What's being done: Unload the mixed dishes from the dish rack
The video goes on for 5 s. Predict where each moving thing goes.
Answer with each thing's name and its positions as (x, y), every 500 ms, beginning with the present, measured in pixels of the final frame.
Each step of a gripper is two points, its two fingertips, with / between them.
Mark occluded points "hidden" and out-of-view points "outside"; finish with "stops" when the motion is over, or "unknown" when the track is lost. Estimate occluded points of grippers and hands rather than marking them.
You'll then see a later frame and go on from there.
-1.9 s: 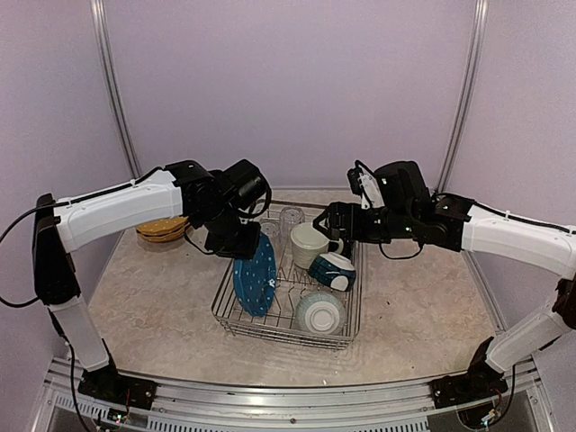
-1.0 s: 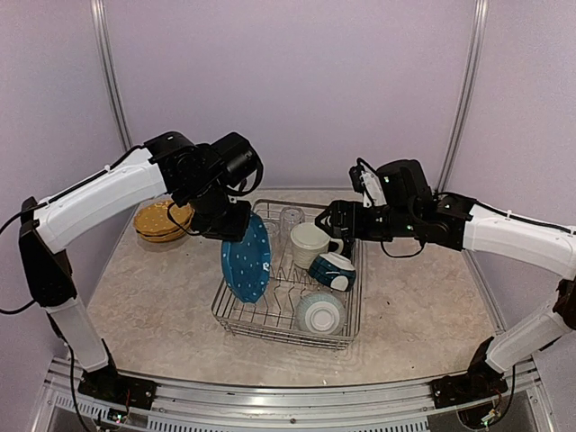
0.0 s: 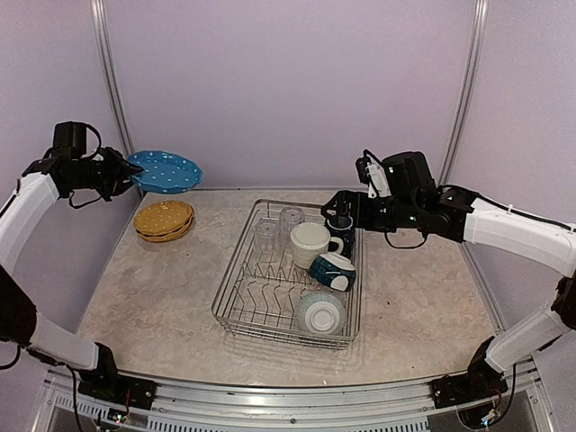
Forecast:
blue polka-dot plate: (164, 172) (162, 193) (161, 198) (164, 205) (163, 207) (160, 213) stops
robot's left gripper: (140, 177)/(143, 169) (137, 198)/(139, 190) (139, 204)/(141, 197) (142, 208)/(144, 202) (141, 212)/(145, 195) (130, 219)/(138, 188) (140, 199)/(155, 169) (170, 190)/(193, 167) (190, 193)/(215, 176) (183, 206)/(210, 195) (183, 207)/(210, 194)
robot's right gripper: (323, 210)/(355, 215) (335, 201)/(366, 208) (339, 197)/(370, 205) (339, 201)/(370, 208) (341, 203)/(372, 210) (343, 204)/(373, 211) (347, 209)/(378, 216) (342, 220)/(373, 224) (312, 272)/(346, 262) (322, 282)/(351, 256) (318, 288)/(342, 258)

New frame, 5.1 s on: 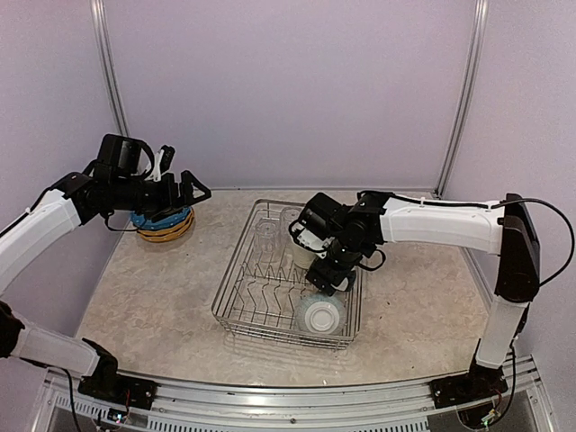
dark teal bowl with white interior: (332, 271) (332, 271) (334, 269) (335, 267) (337, 266) (338, 259) (312, 251) (304, 239) (297, 220) (294, 215) (291, 217)
robot's left gripper: (183, 207)/(210, 194) (182, 203)/(209, 187) (181, 191)/(207, 173) (187, 193)/(213, 174) (192, 196)/(218, 177) (190, 198)/(217, 179) (198, 207)/(222, 185) (223, 219)/(242, 196) (257, 238)/(272, 218) (281, 226)/(287, 221) (280, 230)/(282, 229)
robot's right gripper: (318, 287)/(341, 258) (321, 287)/(341, 259) (321, 281)/(339, 256) (320, 276)/(337, 254) (323, 272)/(341, 251) (323, 263)/(344, 243) (296, 245)/(320, 233) (303, 230)/(325, 230) (301, 205)/(314, 215) stops

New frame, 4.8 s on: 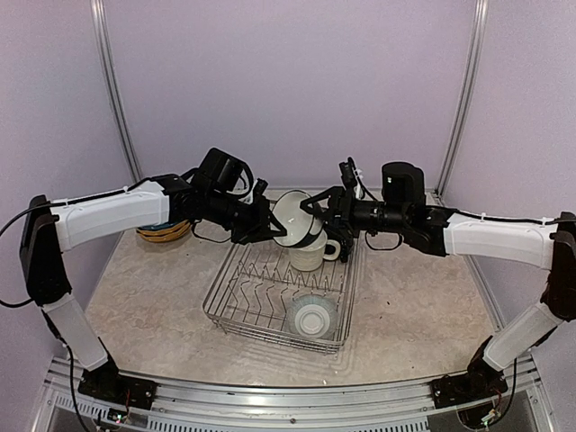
dark teal bowl with white interior: (297, 219) (283, 215) (225, 207) (192, 229) (158, 251) (135, 266) stops
robot's left gripper: (282, 233)/(284, 232) (270, 229)/(272, 228) (203, 219)/(205, 218) (121, 273)/(122, 272) (125, 283)/(126, 281) (125, 284)/(127, 282) (118, 290)/(133, 270) (142, 251)/(167, 225) (208, 254)/(236, 239) (224, 262)/(249, 249) (225, 265)/(250, 251)
robot's right gripper: (302, 205)/(312, 218) (296, 203)/(309, 217) (297, 191)/(315, 201) (301, 215)/(325, 220) (295, 254)/(325, 248) (295, 263)/(325, 254) (289, 286)/(317, 272) (298, 292)/(320, 278) (303, 307)/(322, 294) (302, 309)/(316, 298) (313, 319)/(323, 314)

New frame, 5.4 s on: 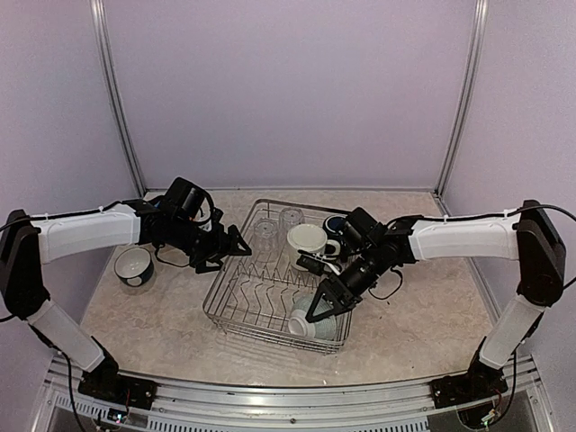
pale green bowl: (313, 319) (307, 319) (300, 316) (282, 296) (284, 266) (287, 259) (280, 268) (282, 269) (281, 269) (280, 268) (278, 265)
robot's left gripper: (226, 267)/(251, 253) (227, 267)/(252, 253) (222, 251)/(250, 236) (225, 246)/(251, 229) (237, 255)/(256, 238) (250, 238)/(267, 220) (260, 252)/(275, 245) (263, 263)/(274, 260) (265, 273)/(274, 270) (252, 262)/(267, 251) (263, 271)/(272, 265)
robot's right gripper: (308, 320)/(314, 320) (304, 309)/(305, 309) (296, 311)/(296, 311) (275, 295)/(275, 295) (281, 268)/(281, 268) (286, 274)/(286, 274) (283, 291)/(283, 291) (284, 293)/(284, 293) (283, 291)/(283, 291) (281, 291)/(281, 291) (278, 289)/(278, 288)

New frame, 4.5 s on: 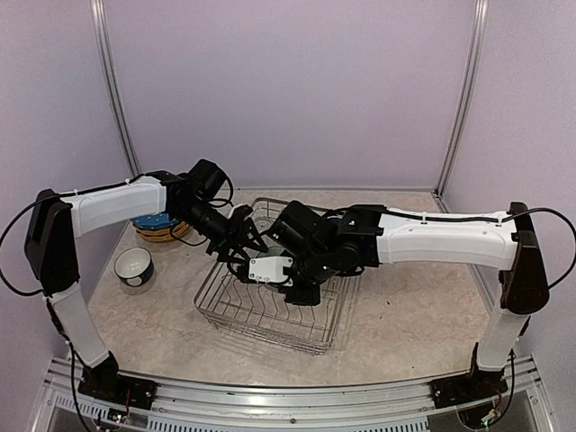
pale green bowl: (280, 268) (278, 264) hidden hidden (224, 220) (129, 224) (129, 246) (133, 250) (134, 256) (132, 261) (132, 261)
robot's left gripper: (252, 263)/(267, 251) (263, 271)/(271, 266) (263, 275)/(265, 274) (261, 271)/(263, 271) (218, 223)/(220, 223) (116, 243)/(117, 241) (119, 262)/(120, 260) (124, 265)/(125, 264) (124, 271)/(128, 266) (119, 271)/(127, 260) (109, 265)/(126, 241)
robot's right gripper: (281, 291)/(281, 291) (278, 288)/(278, 288) (275, 284)/(275, 284) (271, 288)/(277, 257) (312, 226)/(347, 197) (346, 215)/(381, 211) (348, 212)/(382, 210) (348, 210)/(382, 209) (347, 210)/(381, 210) (345, 211)/(379, 211) (328, 215)/(361, 211)

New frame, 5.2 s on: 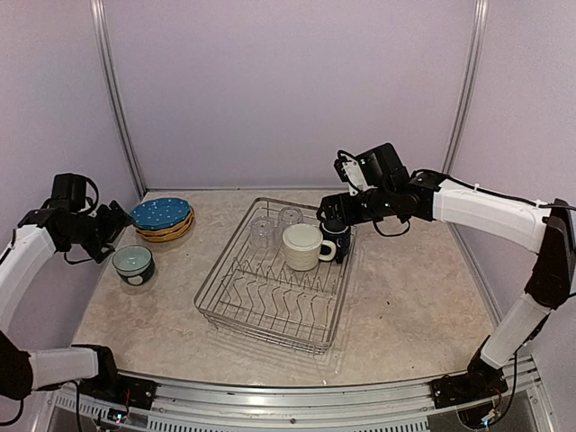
clear drinking glass: (290, 224) (290, 224) (290, 224) (290, 224) (289, 217) (284, 191) (275, 186) (274, 187) (251, 192) (204, 216) (171, 253)
robot's left gripper: (114, 247)/(133, 221) (172, 230)/(199, 215) (179, 228)/(205, 214) (176, 225)/(202, 211) (179, 226)/(205, 211) (204, 212)/(223, 191) (248, 199)/(251, 174) (258, 190)/(258, 178) (253, 188)/(253, 187) (194, 195)/(195, 194) (181, 245)/(182, 245)
robot's right gripper: (319, 215)/(352, 209) (294, 216)/(325, 207) (280, 219)/(309, 210) (280, 222)/(301, 214) (281, 218)/(301, 211) (291, 176)/(309, 178) (291, 169)/(295, 178) (284, 178)/(285, 189) (283, 184)/(284, 196) (275, 199)/(295, 207) (262, 209)/(291, 202)

